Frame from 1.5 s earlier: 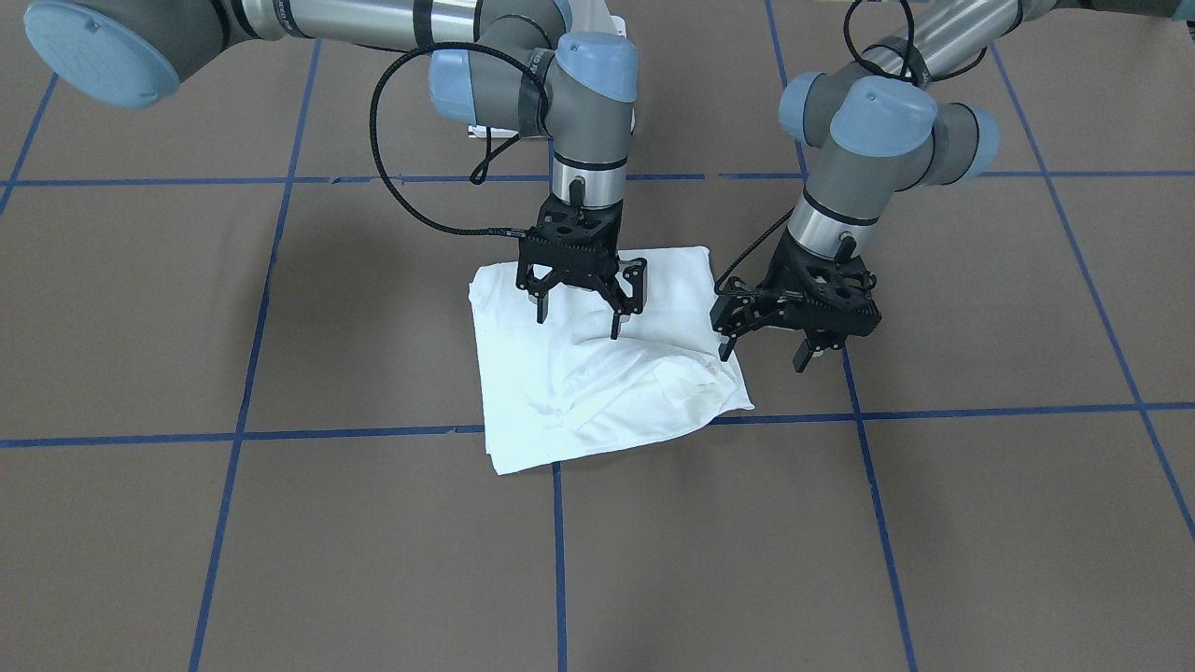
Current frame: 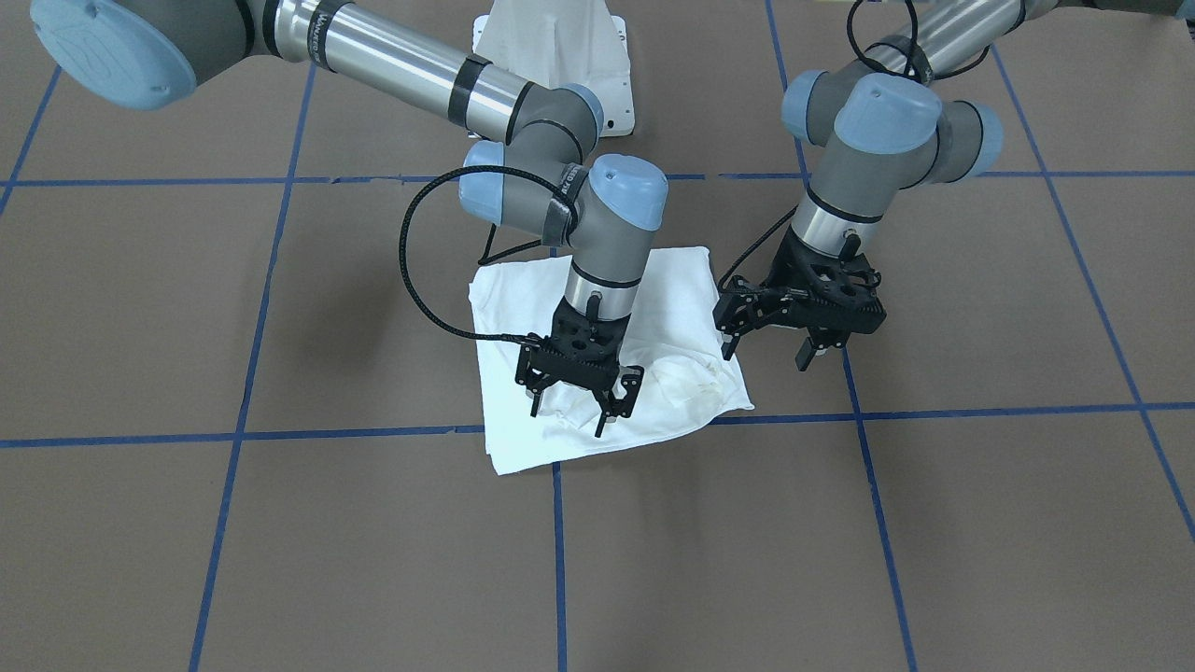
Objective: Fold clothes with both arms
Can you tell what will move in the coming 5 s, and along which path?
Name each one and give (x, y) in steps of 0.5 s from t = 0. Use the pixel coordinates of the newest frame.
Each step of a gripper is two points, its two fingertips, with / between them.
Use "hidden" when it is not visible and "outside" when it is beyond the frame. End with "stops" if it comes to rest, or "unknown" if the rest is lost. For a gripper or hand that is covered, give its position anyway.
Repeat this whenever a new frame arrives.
robot's left gripper: (795, 367)/(727, 356) (795, 367)/(727, 356) (795, 366)/(727, 356) (796, 366)/(728, 355) (801, 360)/(733, 349) (802, 357)/(734, 345) (803, 356)/(735, 345) (806, 356)/(738, 345) (805, 355)/(737, 344) (802, 352)/(734, 341) (812, 328)/(743, 313)
robot's right gripper: (598, 430)/(537, 411) (578, 430)/(562, 425) (570, 433)/(568, 433) (519, 451)/(518, 450) (534, 457)/(507, 447) (597, 432)/(528, 416) (593, 380)/(528, 372) (554, 408)/(487, 401) (481, 456)/(411, 447) (453, 476)/(378, 471) (417, 451)/(335, 455)

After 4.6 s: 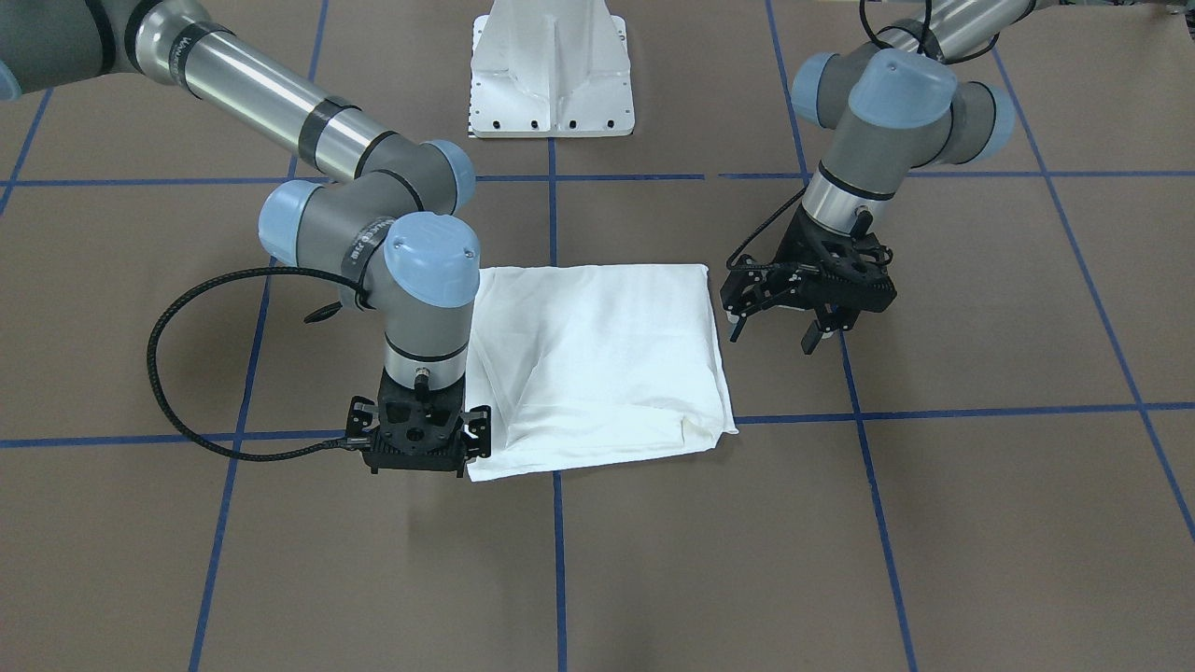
robot's left gripper: (801, 350)/(733, 338) (829, 315)/(760, 299) (1029, 279)/(947, 255) outside outside outside outside outside outside outside outside
robot's right gripper: (456, 471)/(380, 468) (380, 442)/(296, 450) (139, 377)/(37, 400) outside outside outside outside outside outside outside outside

